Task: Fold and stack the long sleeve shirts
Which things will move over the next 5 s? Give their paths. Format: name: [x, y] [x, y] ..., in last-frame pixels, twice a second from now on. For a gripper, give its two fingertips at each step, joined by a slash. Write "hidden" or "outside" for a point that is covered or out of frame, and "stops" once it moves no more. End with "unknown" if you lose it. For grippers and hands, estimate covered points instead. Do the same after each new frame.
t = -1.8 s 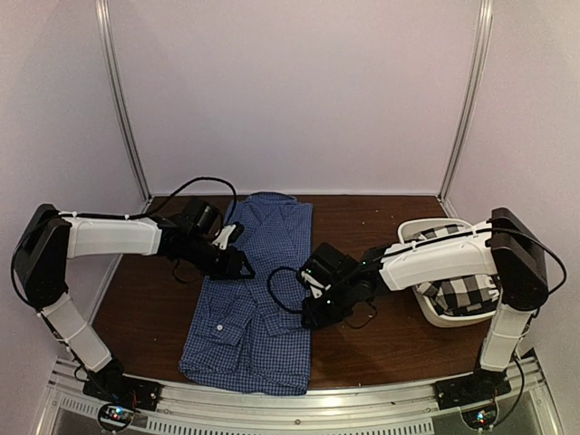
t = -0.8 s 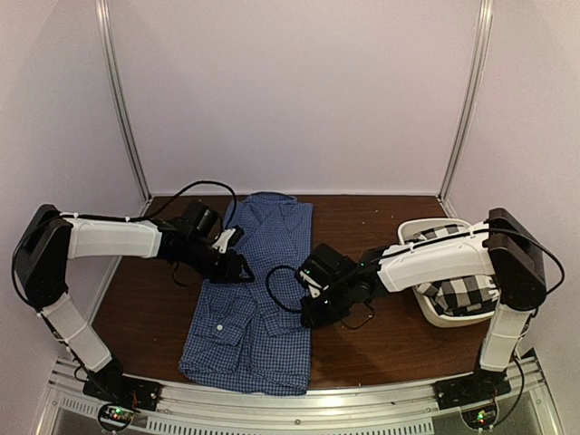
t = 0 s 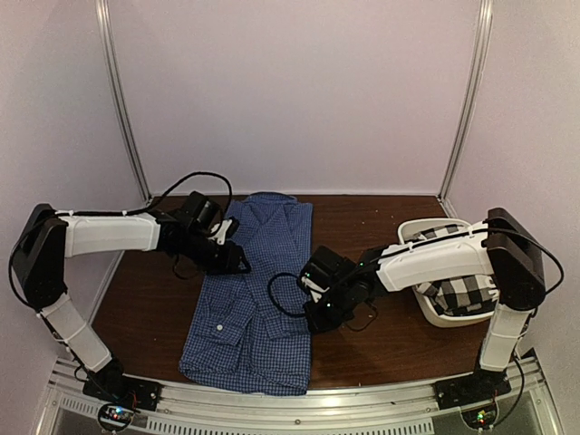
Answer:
blue checked long sleeve shirt: [256, 298] [258, 303] [260, 304] [262, 306] [263, 307] [263, 307] [263, 307] [263, 307] [263, 307] [262, 304] [270, 291]
robot's left gripper: [235, 271]/[250, 270] [231, 267]/[246, 265] [230, 269]/[245, 267] [231, 266]/[246, 264] [231, 265]/[247, 263] [231, 268]/[245, 265] [235, 275]/[249, 272] [244, 282]/[256, 279] [256, 263]/[265, 261] [249, 262]/[258, 260] [213, 274]/[224, 272]
robot's right gripper: [310, 331]/[310, 331] [312, 348]/[312, 348] [312, 349]/[312, 349] [315, 351]/[315, 351] [318, 353]/[318, 353] [317, 350]/[317, 350] [309, 346]/[309, 346] [315, 337]/[323, 334] [289, 256]/[297, 256] [279, 246]/[285, 247] [291, 225]/[296, 227]

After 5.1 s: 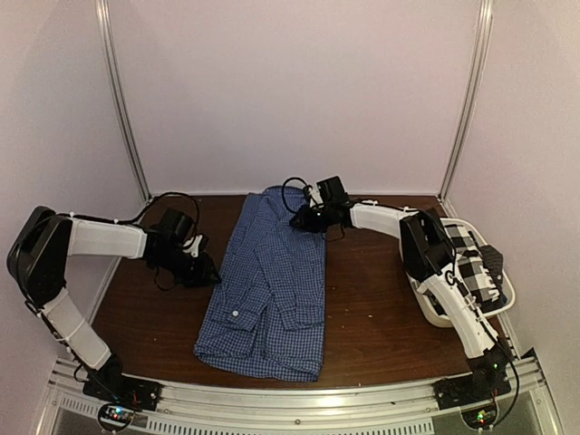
blue checked long sleeve shirt: [271, 289] [274, 285] [276, 285] [279, 291] [279, 291] [279, 291] [279, 291] [279, 289] [280, 279] [280, 247] [280, 240]
robot's left gripper: [210, 283]/[220, 281] [207, 317]/[217, 315] [213, 345]/[222, 344] [214, 353]/[230, 352] [207, 316]/[222, 312] [216, 331]/[227, 327] [223, 333]/[228, 331] [229, 329]/[230, 329] [234, 301]/[234, 301] [239, 256]/[239, 256] [237, 253]/[237, 253]
robot's right gripper: [293, 223]/[298, 225] [298, 221]/[306, 222] [305, 230]/[314, 231] [324, 286]/[336, 285] [338, 319]/[352, 319] [333, 319]/[346, 322] [331, 322]/[339, 324] [331, 323]/[331, 323] [325, 295]/[325, 295] [322, 255]/[322, 255] [328, 247]/[328, 247]

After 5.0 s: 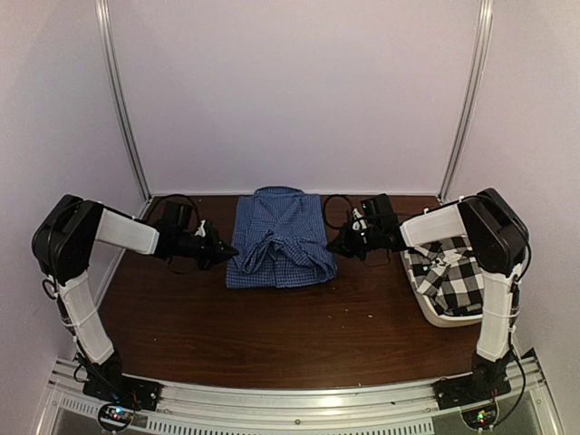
robot's left gripper: [237, 253]/[237, 253] [236, 241]/[245, 229] [233, 244]/[246, 232] [234, 247]/[248, 235] [235, 247]/[249, 236] [235, 246]/[250, 236] [237, 245]/[250, 234] [238, 243]/[251, 232] [240, 240]/[251, 228] [240, 239]/[251, 224] [237, 229]/[247, 212]
robot's right gripper: [328, 247]/[328, 247] [321, 227]/[333, 235] [318, 236]/[340, 238] [307, 265]/[331, 259] [309, 257]/[317, 255] [319, 223]/[321, 223] [309, 220]/[328, 222] [314, 230]/[329, 228] [305, 264]/[315, 261] [286, 232]/[299, 229] [286, 210]/[307, 205]

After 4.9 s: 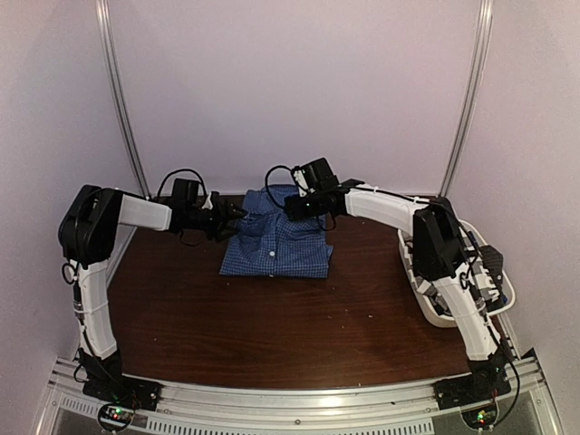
robot's left gripper: [237, 231]/[248, 214] [240, 225]/[247, 206] [238, 225]/[244, 205] [239, 226]/[243, 205] [237, 231]/[240, 208] [230, 219]/[241, 201] [215, 249]/[231, 238] [215, 268]/[229, 260] [216, 272]/[226, 267] [224, 273]/[228, 271] [232, 286]/[232, 285]
robot's right gripper: [286, 211]/[306, 207] [301, 211]/[324, 206] [312, 222]/[331, 218] [310, 219]/[324, 217] [310, 209]/[314, 209] [312, 218]/[330, 215] [324, 248]/[337, 246] [321, 270]/[335, 267] [317, 272]/[328, 270] [317, 275]/[324, 274] [330, 287]/[330, 287]

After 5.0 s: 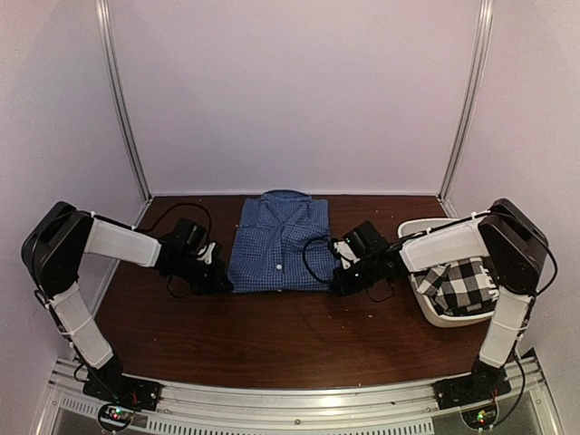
blue checked long sleeve shirt: [283, 245] [285, 274] stops
robot's left gripper: [232, 289]/[232, 289] [225, 331]/[233, 328] [236, 272]/[250, 269] [263, 261]/[276, 260] [277, 261]/[287, 260] [281, 257]/[281, 257] [275, 251]/[280, 251] [275, 253]/[281, 253] [277, 261]/[281, 261] [277, 266]/[277, 266] [274, 261]/[275, 261]
robot's right gripper: [331, 289]/[331, 289] [340, 331]/[350, 327] [338, 273]/[352, 271] [321, 261]/[336, 258] [319, 245]/[322, 244] [324, 243]/[327, 243] [325, 244]/[328, 244] [321, 230]/[333, 228] [295, 237]/[305, 236] [286, 251]/[291, 251] [285, 266]/[289, 266]

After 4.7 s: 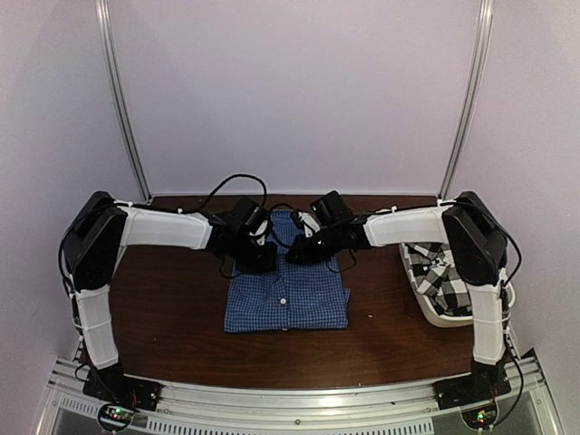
robot's left gripper: [274, 268]/[275, 268] [277, 259]/[277, 259] [290, 265]/[291, 265] [294, 260]/[300, 260] [267, 247]/[277, 246] [248, 268]/[257, 266] [250, 264]/[258, 262] [243, 262]/[252, 260] [229, 305]/[238, 303] [228, 325]/[237, 323] [230, 335]/[240, 333]
robot's right gripper: [286, 260]/[290, 260] [282, 264]/[288, 265] [304, 231]/[312, 233] [312, 251]/[319, 252] [326, 258]/[333, 260] [303, 258]/[312, 258] [300, 274]/[309, 273] [321, 288]/[332, 287] [337, 320]/[348, 318] [352, 323]/[363, 321] [358, 338]/[368, 335]

